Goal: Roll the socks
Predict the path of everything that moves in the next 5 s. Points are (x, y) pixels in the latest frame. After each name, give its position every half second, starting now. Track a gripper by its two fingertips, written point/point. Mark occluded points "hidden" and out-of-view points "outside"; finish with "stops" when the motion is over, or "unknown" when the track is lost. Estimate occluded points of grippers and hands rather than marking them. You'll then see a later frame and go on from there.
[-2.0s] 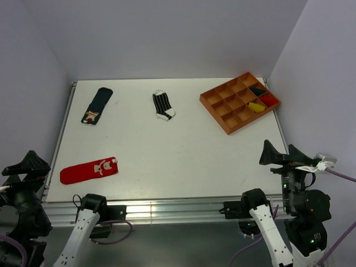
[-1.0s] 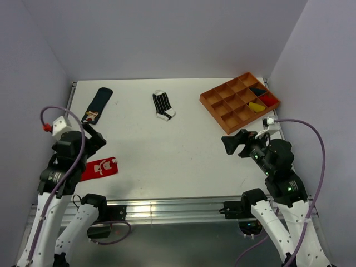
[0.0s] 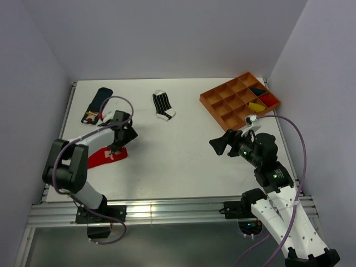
red sock: (101, 158) (153, 139) (157, 141) (160, 143) (161, 143) (161, 142) (166, 139) stops
robot's left gripper: (119, 149)/(133, 139) (167, 146)/(185, 146) (155, 134)/(172, 133) (152, 132)/(168, 129) (160, 136)/(177, 141) (169, 153)/(183, 160) (180, 143)/(193, 150) (181, 145)/(191, 152) (178, 149)/(187, 156) (178, 148)/(185, 156) (182, 151)/(185, 154)

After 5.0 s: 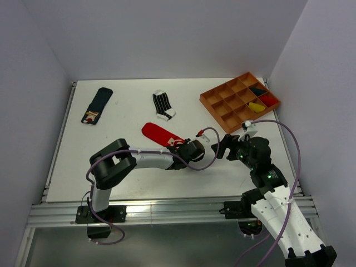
red sock: (167, 138) (166, 138) (164, 139) (164, 140) (164, 140) (163, 140) (162, 140) (160, 141) stops
robot's left gripper: (182, 151)/(185, 154) (184, 153)/(184, 153) (178, 152)/(178, 152) (178, 153)/(178, 153) (179, 153)/(179, 153) (180, 153)/(180, 153) (180, 153)/(180, 153) (174, 153)/(178, 151) (176, 150)/(182, 152) (175, 148)/(179, 151) (172, 152)/(176, 154)
robot's right gripper: (212, 146)/(226, 145) (210, 146)/(223, 145) (201, 146)/(213, 147) (185, 144)/(196, 146) (181, 146)/(190, 148) (181, 145)/(186, 146) (181, 145)/(182, 145) (178, 144)/(178, 144) (176, 143)/(176, 143) stops

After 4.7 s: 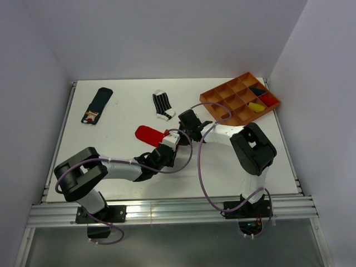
robot's right gripper: (175, 144)/(175, 144) (175, 143)/(175, 143) (175, 143)/(175, 143) (175, 143)/(175, 143) (175, 143)/(176, 143) (184, 142)/(189, 145) (181, 142)/(185, 146) (176, 141)/(180, 144) (175, 140)/(178, 143) (177, 142)/(177, 142) (181, 141)/(181, 141)

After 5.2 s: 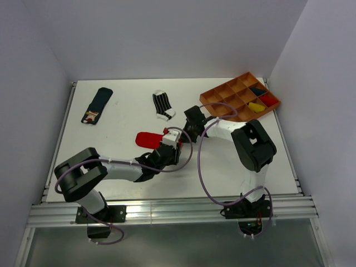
red sock: (159, 142) (159, 142) (159, 142) (159, 142) (159, 140) (158, 141) (158, 141) (157, 142) (157, 143) (155, 143) (150, 146)
robot's left gripper: (175, 149)/(180, 151) (176, 149)/(182, 151) (179, 148)/(185, 150) (178, 148)/(184, 150) (176, 147)/(182, 149) (174, 145)/(181, 147) (176, 143)/(182, 146) (175, 148)/(181, 150) (177, 148)/(180, 149) (175, 147)/(175, 147) (168, 148)/(168, 148)
robot's right gripper: (181, 141)/(181, 141) (181, 141)/(181, 141) (181, 142)/(181, 142) (180, 142)/(180, 142) (180, 142)/(180, 142) (180, 143)/(180, 143) (180, 143)/(180, 143) (180, 143)/(180, 143) (180, 143)/(180, 143) (177, 136)/(184, 140) (175, 136)/(182, 140)

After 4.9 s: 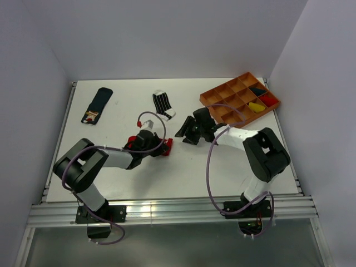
red sock: (150, 146) (148, 147) (148, 148) (150, 148) (155, 143) (160, 138) (159, 138) (158, 139) (157, 140) (157, 140) (155, 136)
robot's left gripper: (168, 148)/(168, 148) (166, 150)/(166, 150) (166, 152)/(166, 152) (165, 152)/(167, 150) (157, 149)/(161, 146) (159, 141)/(163, 139) (165, 141)/(170, 141) (172, 145)/(178, 147) (170, 149)/(176, 151) (170, 152)/(172, 152) (165, 149)/(165, 149)
robot's right gripper: (176, 136)/(183, 140) (166, 142)/(173, 146) (164, 144)/(168, 146) (169, 145)/(169, 145) (174, 143)/(174, 143) (176, 143)/(176, 143) (176, 142)/(176, 142) (177, 143)/(177, 143) (177, 143)/(177, 143) (176, 143)/(176, 143) (172, 140)/(180, 143)

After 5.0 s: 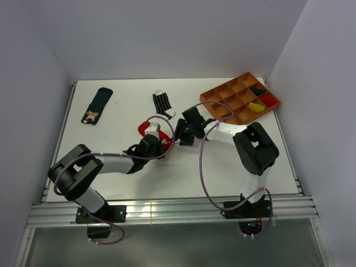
robot's left gripper: (165, 149)/(165, 149) (163, 149)/(163, 149) (166, 150)/(166, 150) (167, 150)/(167, 150) (166, 150)/(168, 148) (166, 146)/(175, 147) (170, 146)/(178, 149) (172, 147)/(177, 148) (175, 147)/(175, 147) (170, 146)/(170, 146) (171, 147)/(171, 147)

